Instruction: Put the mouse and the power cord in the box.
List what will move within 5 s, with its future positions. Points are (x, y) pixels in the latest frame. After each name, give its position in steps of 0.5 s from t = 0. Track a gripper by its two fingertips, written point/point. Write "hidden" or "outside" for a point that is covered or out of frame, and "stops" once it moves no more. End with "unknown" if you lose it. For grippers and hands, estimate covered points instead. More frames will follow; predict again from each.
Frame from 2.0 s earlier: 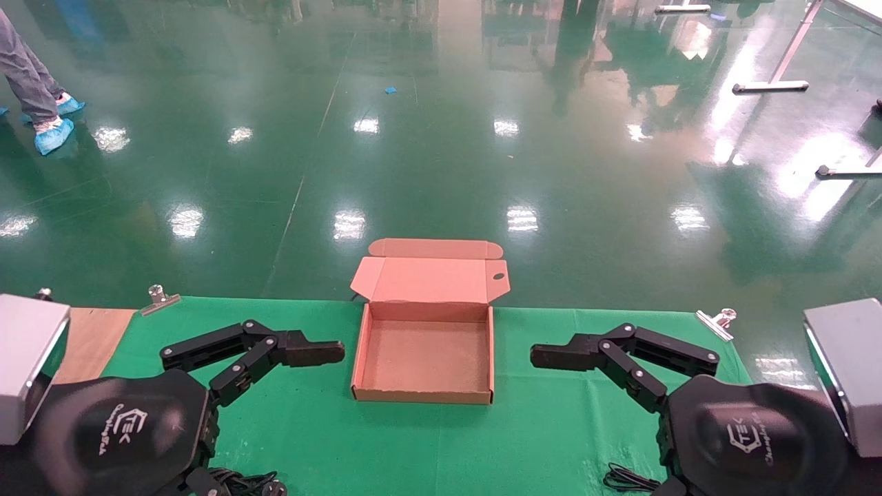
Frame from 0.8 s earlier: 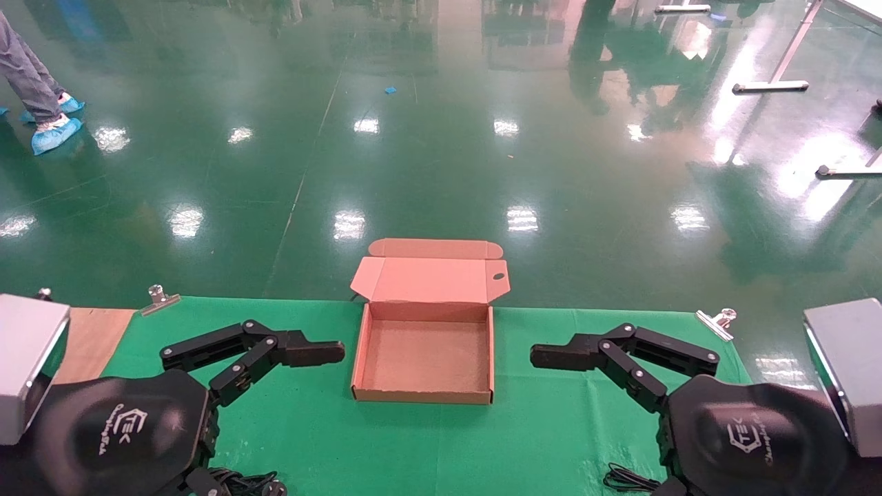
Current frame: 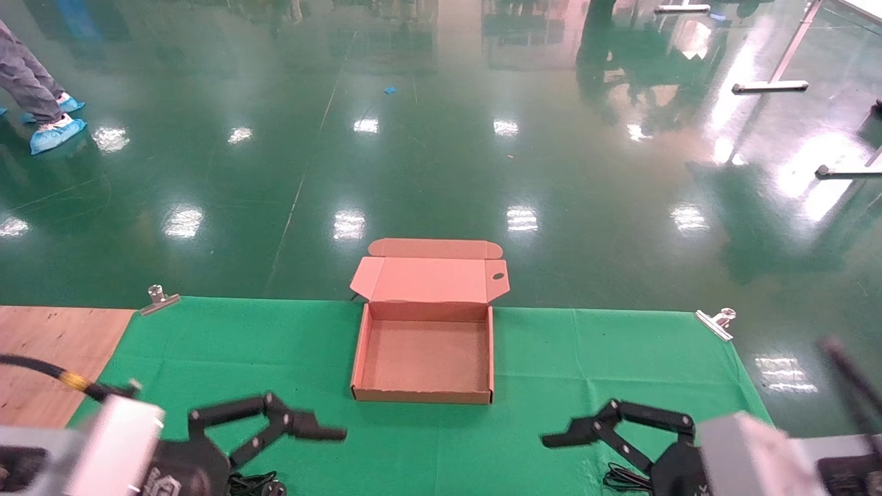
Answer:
black power cord: (240, 488) (240, 488) (240, 488) (240, 488) (240, 488) (240, 488) (240, 488) (239, 487) (236, 482) (235, 455) (260, 373)
black wired mouse: (717, 489) (717, 489) (717, 489) (717, 489) (717, 489) (717, 489) (717, 489) (717, 490) (720, 489) (702, 460) (600, 376)
robot's left gripper: outside/(326, 455) outside/(271, 488) outside/(255, 466) outside/(247, 452) outside/(240, 449) outside/(237, 444) outside/(237, 458) outside/(237, 476) (229, 491)/(232, 485) (229, 456)/(231, 452) (259, 369)/(261, 365)
robot's right gripper: outside/(550, 479) outside outside/(660, 493) outside/(648, 481) outside/(647, 472) outside/(647, 469) outside/(649, 475) outside/(656, 489) outside/(658, 495) (651, 452)/(649, 447) (602, 347)/(600, 342)

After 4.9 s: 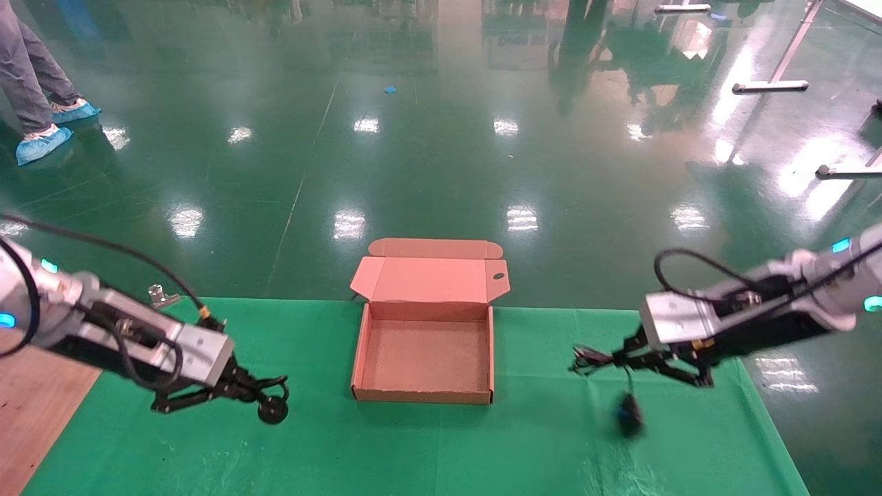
black power cord: (248, 394) (309, 289) (355, 299) (401, 308) (437, 317) (433, 327) (429, 337) (430, 349) (432, 357) stops
black wired mouse: (620, 397) (518, 293) (515, 298) (512, 302) (512, 308) (520, 320) (529, 331) (550, 332) (531, 336) (533, 340) (496, 332)
robot's left gripper: (249, 389)/(252, 385) (310, 292)/(311, 290) (354, 253)/(355, 250) (411, 249)/(411, 246) (441, 313)/(441, 310) (417, 314)/(418, 312) (433, 344)/(433, 342) (437, 358)/(437, 355) (437, 362)/(438, 358) (453, 378)/(455, 357) (431, 403)/(435, 353)
robot's right gripper: (616, 370)/(614, 366) (527, 268)/(526, 263) (480, 240)/(479, 235) (495, 255)/(494, 250) (515, 275)/(514, 271) (529, 286)/(528, 282) (544, 298)/(544, 294) (552, 301)/(551, 297) (546, 308)/(546, 304) (536, 308)/(535, 304) (496, 298)/(495, 294)

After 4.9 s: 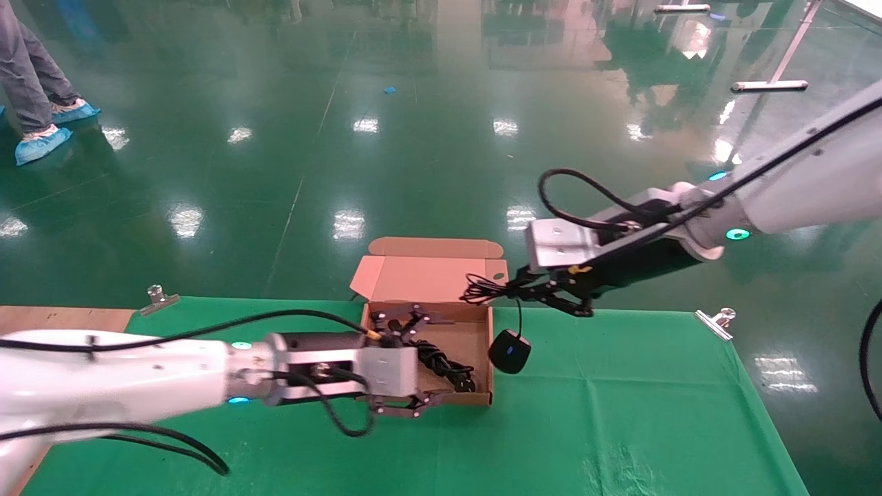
black wired mouse: (504, 335) (462, 320) (435, 318) (434, 333) (437, 343) stops
robot's left gripper: (444, 397)/(447, 353) (370, 419)/(374, 354) (313, 402)/(311, 337) (307, 395)/(302, 331) (306, 394)/(302, 330) (307, 394)/(302, 330) (314, 388)/(307, 323) (326, 380)/(313, 309) (330, 388)/(317, 307) (329, 433)/(323, 331) outside/(331, 374)
robot's right gripper: (508, 301)/(507, 296) (456, 292)/(455, 288) (427, 291)/(426, 287) (420, 333)/(419, 329) (429, 341)/(428, 337) (429, 345)/(428, 331) (425, 379)/(425, 342) (413, 419)/(425, 363) (425, 429)/(445, 362) (479, 456)/(493, 365) outside/(545, 397)

